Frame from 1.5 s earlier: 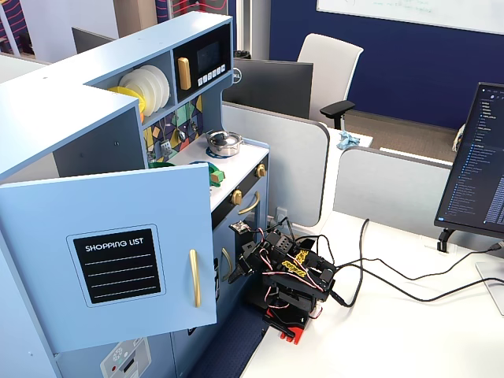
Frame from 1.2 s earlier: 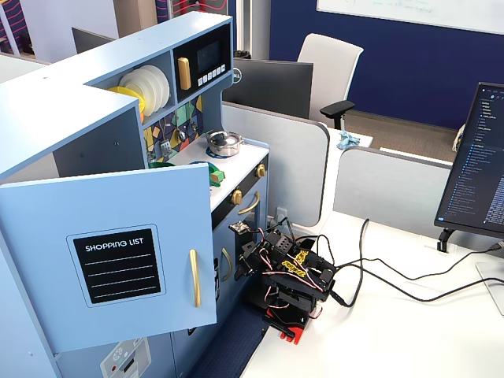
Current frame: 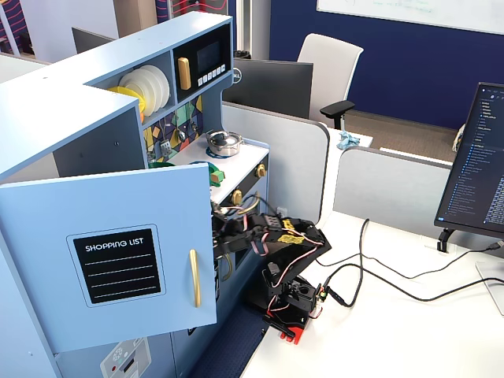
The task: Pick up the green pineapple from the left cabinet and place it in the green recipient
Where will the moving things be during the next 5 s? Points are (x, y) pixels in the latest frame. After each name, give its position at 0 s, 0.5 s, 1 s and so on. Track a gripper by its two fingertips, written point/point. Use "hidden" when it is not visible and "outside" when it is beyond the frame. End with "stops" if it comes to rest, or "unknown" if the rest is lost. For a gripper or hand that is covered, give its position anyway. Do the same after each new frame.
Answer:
black robot gripper: (190, 254)/(189, 249) (184, 257)/(183, 250) (169, 268)/(165, 250) (157, 269)/(154, 246) (150, 269)/(147, 246) (145, 268)/(143, 249) (141, 267)/(139, 251) (145, 262)/(143, 250) (175, 239)/(174, 228) (185, 200)/(187, 188) (173, 165)/(179, 153)

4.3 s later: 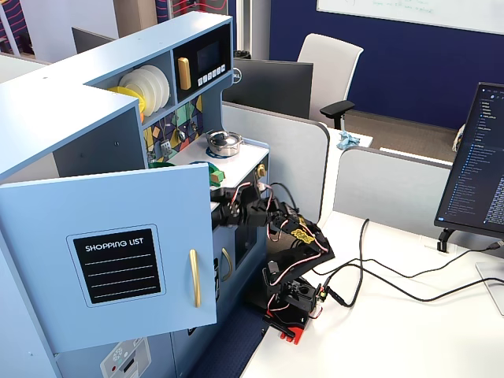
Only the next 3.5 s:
green toy pineapple: hidden (186, 160) (168, 150) (157, 160) hidden hidden hidden hidden
black robot gripper: (187, 220)/(187, 209) (182, 169)/(187, 157) (161, 161)/(169, 147) (150, 165)/(160, 152) (161, 166)/(168, 154) (184, 206)/(188, 197) (207, 246)/(209, 240) (230, 287)/(229, 283)

